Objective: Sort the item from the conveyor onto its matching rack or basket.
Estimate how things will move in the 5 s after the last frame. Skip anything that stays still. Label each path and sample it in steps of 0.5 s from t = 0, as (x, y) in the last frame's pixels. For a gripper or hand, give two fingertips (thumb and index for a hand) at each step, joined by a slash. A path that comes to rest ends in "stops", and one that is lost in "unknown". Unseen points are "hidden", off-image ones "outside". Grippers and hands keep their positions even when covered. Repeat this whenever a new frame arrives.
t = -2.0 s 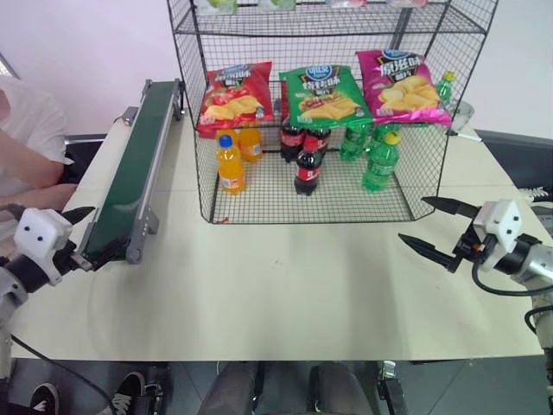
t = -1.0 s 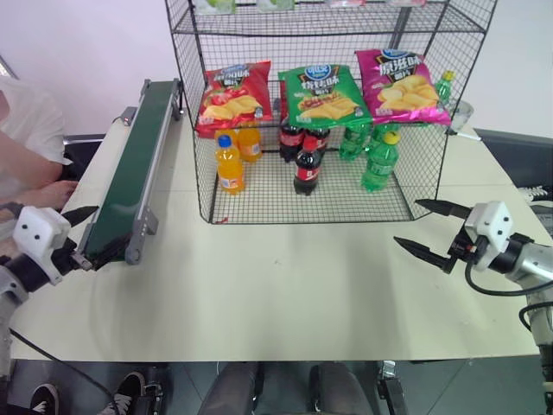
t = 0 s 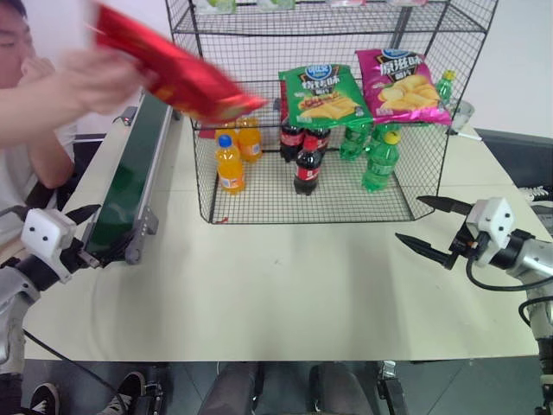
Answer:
red chip bag: (173, 68) (136, 42) (153, 92) (145, 112) (136, 132) (128, 158) (116, 188) (103, 215) (93, 233) (91, 237) (144, 185)
left gripper: (101, 205)/(135, 233) (103, 214)/(137, 238) (99, 211)/(136, 235) (93, 216)/(126, 252) (72, 219)/(106, 252) (55, 244)/(90, 270) (56, 253)/(91, 276) (69, 255)/(97, 273) (76, 260)/(87, 269) (81, 250)/(86, 261) (124, 178)/(129, 194)
right gripper: (416, 198)/(395, 233) (404, 197)/(382, 232) (395, 198)/(375, 233) (347, 213)/(339, 254) (320, 221)/(314, 262) (313, 222)/(308, 263) (307, 223)/(302, 264) (303, 223)/(298, 265) (304, 222)/(298, 263) (306, 220)/(300, 261) (349, 205)/(336, 241)
hand on the right: (138, 67)/(145, 76) (136, 52)/(128, 44) (143, 107)/(147, 105) (63, 147)/(67, 141) (70, 171)/(72, 176) (75, 178)/(76, 184) (70, 182)/(71, 188) (53, 186)/(57, 196) stops
hand on the left: (24, 69)/(29, 60) (5, 67)/(10, 56) (2, 67)/(7, 58) outside outside outside outside outside outside outside outside

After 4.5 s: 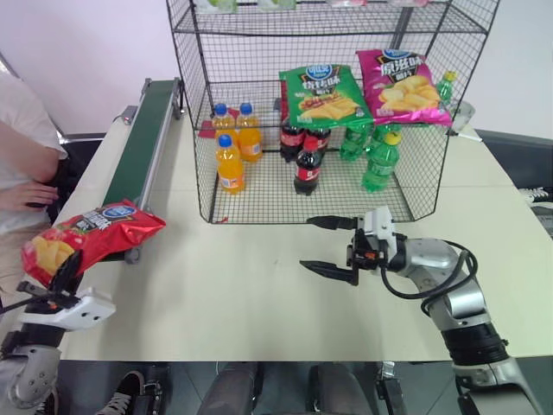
red chip bag: (91, 237) (144, 185) (196, 121) (233, 79) (238, 97) (237, 94) (235, 84) (233, 83) (232, 97) stops
left gripper: (81, 250)/(86, 261) (124, 178)/(129, 194) (175, 105)/(180, 124) (215, 66)/(221, 83) (229, 107)/(234, 111) (235, 114)/(240, 111) (235, 96)/(241, 94) (236, 84)/(246, 87) (249, 78)/(273, 95) (229, 85)/(250, 116) (221, 103)/(235, 131)
right gripper: (306, 220)/(300, 261) (349, 205)/(336, 241) (370, 183)/(349, 217) (373, 168)/(347, 201) (371, 172)/(345, 205) (369, 175)/(344, 208) (369, 178)/(344, 210) (369, 179)/(344, 212) (366, 178)/(342, 211) (362, 181)/(339, 214) (359, 177)/(337, 210)

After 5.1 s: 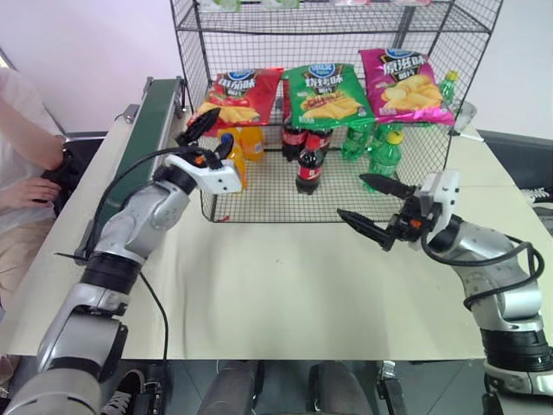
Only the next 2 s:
red chip bag: (234, 99) (236, 92) (238, 82) (233, 87) (228, 93)
left gripper: (220, 107)/(232, 134) (225, 102)/(233, 119) (232, 98)/(235, 102) (208, 143)/(224, 156) (183, 188)/(213, 211)
right gripper: (359, 176)/(337, 209) (358, 177)/(335, 210) (358, 178)/(334, 211) (369, 182)/(346, 216) (380, 187)/(359, 221)
hand on the right: (56, 183)/(60, 193) (54, 184)/(58, 194) (54, 184)/(58, 194) (50, 187)/(54, 196) (47, 189)/(49, 198)

